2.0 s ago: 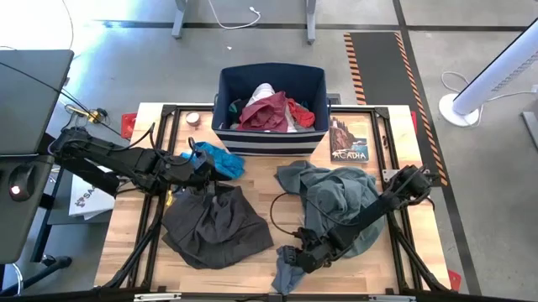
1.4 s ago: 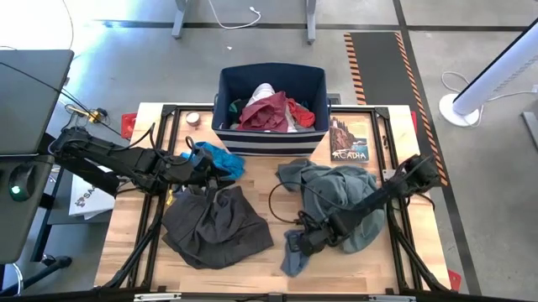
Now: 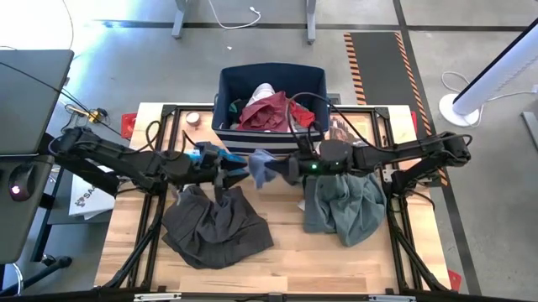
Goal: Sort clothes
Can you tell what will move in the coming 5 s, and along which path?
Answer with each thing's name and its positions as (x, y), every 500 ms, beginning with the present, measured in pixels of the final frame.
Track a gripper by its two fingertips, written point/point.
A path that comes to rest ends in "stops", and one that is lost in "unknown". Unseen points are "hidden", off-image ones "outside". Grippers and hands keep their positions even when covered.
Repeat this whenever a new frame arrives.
gray-blue sock: (262, 168) (268, 167) (271, 172) (271, 176) (262, 166) (246, 126) (239, 89) (245, 91) (244, 88) (240, 105) (238, 116)
robot's left gripper: (247, 165)/(249, 174) (263, 167)/(265, 179) (269, 170)/(270, 181) (269, 178)/(270, 179) (265, 173)/(265, 173) (243, 126)/(243, 126) (239, 82)/(240, 82) (244, 84)/(245, 85) (236, 74)/(241, 79) (232, 90)/(235, 98) (223, 89)/(228, 97)
robot's right gripper: (265, 164)/(265, 164) (265, 171)/(265, 171) (265, 173)/(265, 173) (266, 172)/(266, 172) (271, 176)/(272, 173) (295, 154)/(296, 150) (297, 157)/(298, 153) (297, 159)/(298, 156) (296, 163)/(297, 160) (295, 162)/(297, 159) (298, 173)/(300, 169)

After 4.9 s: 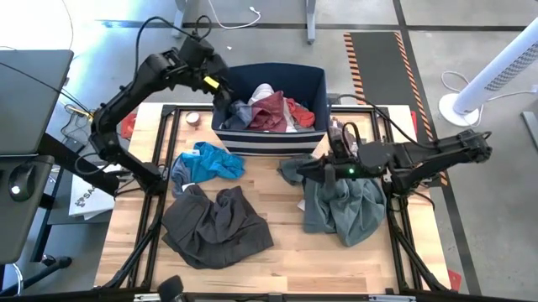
gray-blue sock with white tag: (181, 176) (181, 176) (181, 176) (181, 176) (181, 176) (181, 176) (181, 176) (190, 179) (214, 165) (236, 148) (239, 117)
robot's left gripper: (227, 84)/(232, 93) (205, 122)/(209, 130) (182, 150)/(191, 152) (180, 167)/(188, 172) (181, 169)/(186, 177) (184, 172)/(187, 179) (185, 175)/(185, 176) (204, 158)/(204, 158) (219, 147)/(219, 147) (229, 131)/(229, 131) (234, 94)/(234, 94)

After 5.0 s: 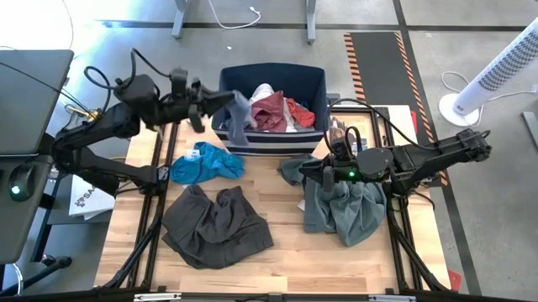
gray-blue sock with white tag: (239, 117) (264, 92) (288, 77) (310, 81) (298, 95) (298, 106) stops
robot's left gripper: (234, 94)/(234, 94) (256, 65)/(256, 65) (283, 42)/(283, 42) (305, 53)/(305, 53) (293, 81)/(293, 81) (292, 81)/(296, 82) (283, 85)/(290, 85) (261, 86)/(266, 88) (224, 117)/(229, 122) (205, 141)/(210, 147) (203, 169)/(206, 174)
robot's right gripper: (299, 169)/(302, 165) (299, 170)/(302, 166) (299, 170)/(302, 166) (300, 177)/(303, 173) (305, 187)/(307, 183) (305, 185)/(307, 182) (301, 193)/(303, 189) (294, 191)/(297, 188) (291, 185)/(295, 181) (289, 179)/(293, 175) (287, 175)/(291, 171)

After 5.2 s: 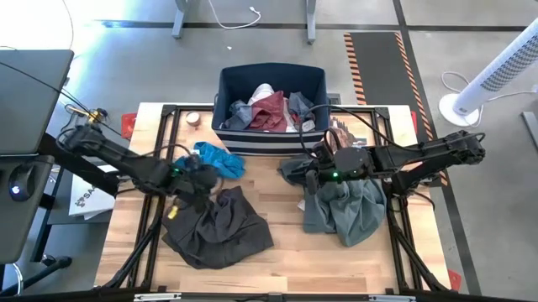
bright turquoise garment: (207, 164) (207, 164) (206, 164) (217, 168) (236, 167) (237, 150) (248, 154) (235, 150) (242, 162) stops
robot's left gripper: (212, 178)/(214, 184) (222, 177)/(221, 182) (228, 170)/(225, 175) (229, 178)/(229, 179) (239, 158)/(239, 158) (231, 135)/(231, 135) (233, 134)/(233, 134) (233, 133)/(233, 133) (233, 132)/(234, 132) (235, 138)/(235, 138) (235, 147)/(235, 147)
robot's right gripper: (287, 177)/(291, 173) (288, 182)/(291, 178) (290, 189)/(293, 185) (290, 190)/(293, 187) (289, 185)/(293, 181) (287, 182)/(289, 176) (285, 177)/(288, 172) (285, 176)/(288, 171) (273, 187)/(275, 180) (265, 175)/(268, 166) (263, 171)/(264, 162)

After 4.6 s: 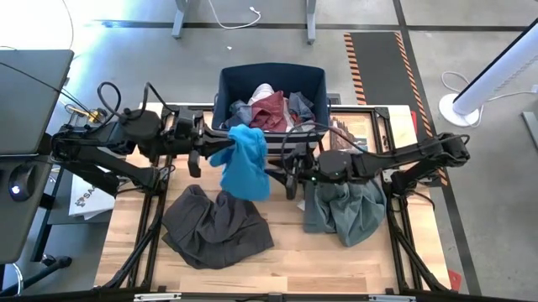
bright turquoise garment: (244, 164) (244, 165) (243, 169) (250, 175) (261, 179) (264, 178) (277, 187) (272, 175) (275, 181) stops
robot's left gripper: (235, 140)/(235, 140) (235, 147)/(235, 147) (235, 147)/(235, 147) (239, 154)/(239, 154) (239, 155)/(239, 156) (239, 153)/(239, 154) (234, 153)/(236, 165) (251, 151)/(253, 168) (268, 161)/(272, 177) (273, 167)/(276, 177) (270, 171)/(270, 172)
robot's right gripper: (265, 171)/(268, 163) (263, 170)/(264, 160) (263, 160)/(265, 153) (270, 161)/(270, 161) (285, 169)/(285, 169) (286, 170)/(286, 170) (288, 170)/(288, 170) (284, 160)/(284, 160) (280, 165)/(280, 165) (280, 165)/(280, 165) (291, 156)/(290, 153)

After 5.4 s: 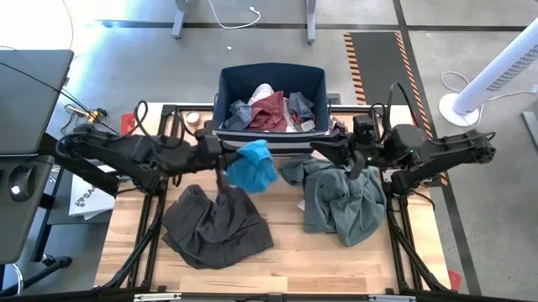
bright turquoise garment: (252, 167) (213, 162) (210, 160) (218, 174) (218, 174) (219, 173) (221, 173) (224, 175) (221, 163) (215, 131) (208, 99)
robot's left gripper: (249, 150)/(249, 150) (214, 139)/(214, 139) (209, 150)/(209, 150) (218, 170)/(218, 170) (209, 173)/(212, 174) (207, 163)/(215, 170) (202, 168)/(211, 175) (216, 181)/(222, 187) (214, 176)/(214, 177) (220, 156)/(221, 157) (206, 110)/(206, 110)
robot's right gripper: (311, 144)/(309, 140) (310, 155)/(308, 151) (311, 158)/(309, 154) (311, 161)/(308, 157) (311, 161)/(308, 157) (310, 160)/(308, 156) (310, 160)/(308, 155) (312, 165)/(309, 160) stops

